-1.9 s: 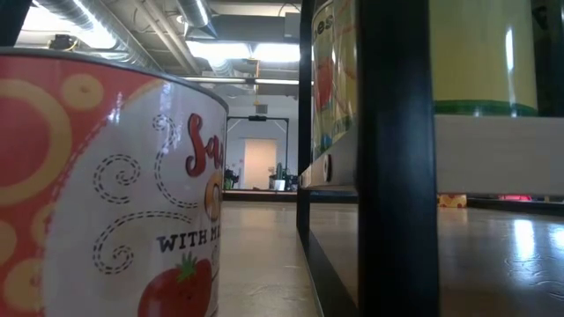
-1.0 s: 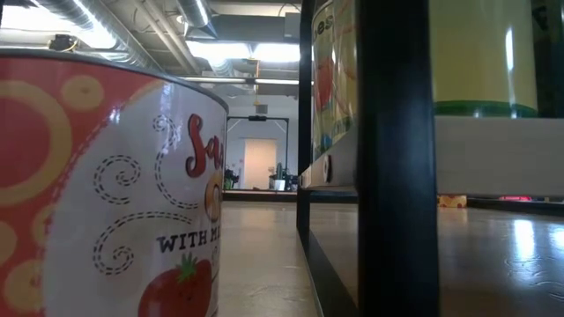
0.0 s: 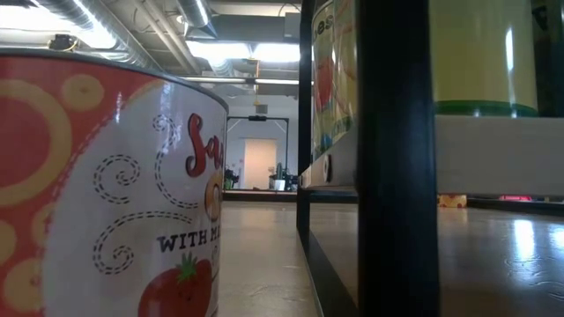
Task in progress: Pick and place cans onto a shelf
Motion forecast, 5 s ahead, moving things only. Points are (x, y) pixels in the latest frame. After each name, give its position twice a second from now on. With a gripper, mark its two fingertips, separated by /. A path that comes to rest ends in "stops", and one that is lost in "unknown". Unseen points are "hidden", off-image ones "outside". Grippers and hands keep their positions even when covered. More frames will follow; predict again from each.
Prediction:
red and white tomato pasta can: (101, 194) (101, 194) (101, 194) (101, 194) (101, 194) (101, 194) (99, 193) (87, 192) (82, 190) (79, 185) (71, 175)
robot's left gripper: outside outside (139, 4)/outside (195, 24)/(189, 2) (117, 38)/(97, 13) (137, 79)/(126, 61) (140, 80)/(131, 63) (130, 118)/(121, 106) (112, 144)/(101, 133) (90, 157)/(81, 149) (95, 150)/(95, 150)

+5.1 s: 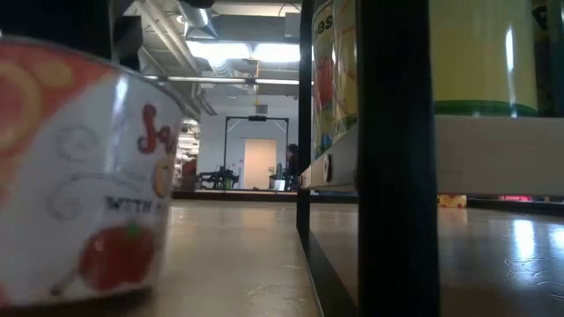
red and white tomato pasta can: (69, 173) (135, 89) (219, 91) hidden hidden (326, 195) stops
robot's left gripper: (99, 134)/(99, 134) (149, 67)/(149, 67) (264, 88)/(264, 88) (303, 138)/(303, 138) (302, 177)/(303, 177) (309, 166)/(312, 165) (305, 76)/(307, 73) (271, 6)/(272, 2) outside stops
robot's right gripper: outside outside outside outside outside outside outside (381, 33)/(382, 34) (342, 87)/(347, 91) (338, 146)/(343, 148) (324, 157)/(329, 159)

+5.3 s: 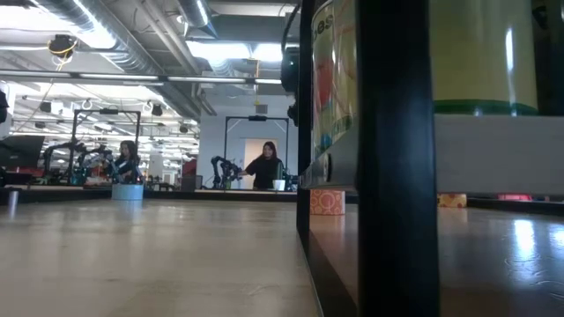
robot's right gripper: (331, 175)/(335, 178) (326, 187)/(330, 190) (331, 179)/(332, 179) (336, 99)/(336, 100) (360, 18)/(360, 18) outside outside outside outside outside outside

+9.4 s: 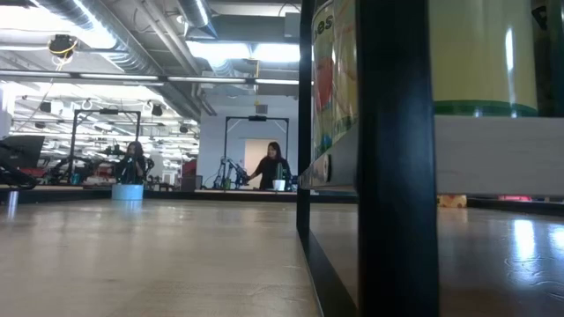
orange spicy black beans can: hidden hidden hidden (192, 101) (275, 157) (294, 184) (301, 194) stops
robot's left gripper: outside outside outside (212, 87)/(212, 87) (270, 148)/(270, 148) (291, 180)/(292, 180) (307, 145)/(310, 143) (289, 40)/(291, 37) outside outside outside
robot's right gripper: outside outside outside outside outside outside outside outside (362, 27)/(362, 31) (328, 96)/(328, 99) (303, 125)/(300, 127)

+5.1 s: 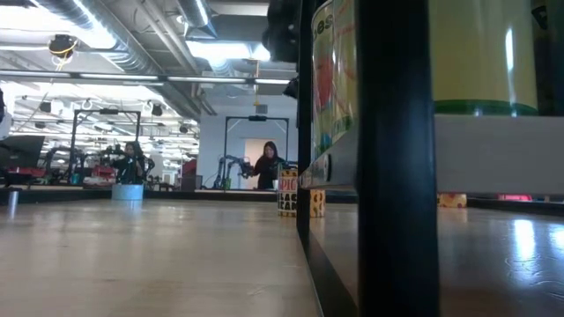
orange spicy black beans can: (301, 194) (301, 194) (301, 194) (301, 194) (301, 194) (299, 194) (301, 172) hidden hidden hidden hidden
robot's right gripper: (299, 129)/(297, 130) (292, 143)/(292, 144) (298, 148)/(295, 151) (294, 169)/(292, 171) (294, 168)/(293, 171) (295, 187)/(293, 190) (297, 176)/(297, 176) (295, 79)/(295, 80) (330, 3)/(330, 3) outside (519, 16)/(518, 17)

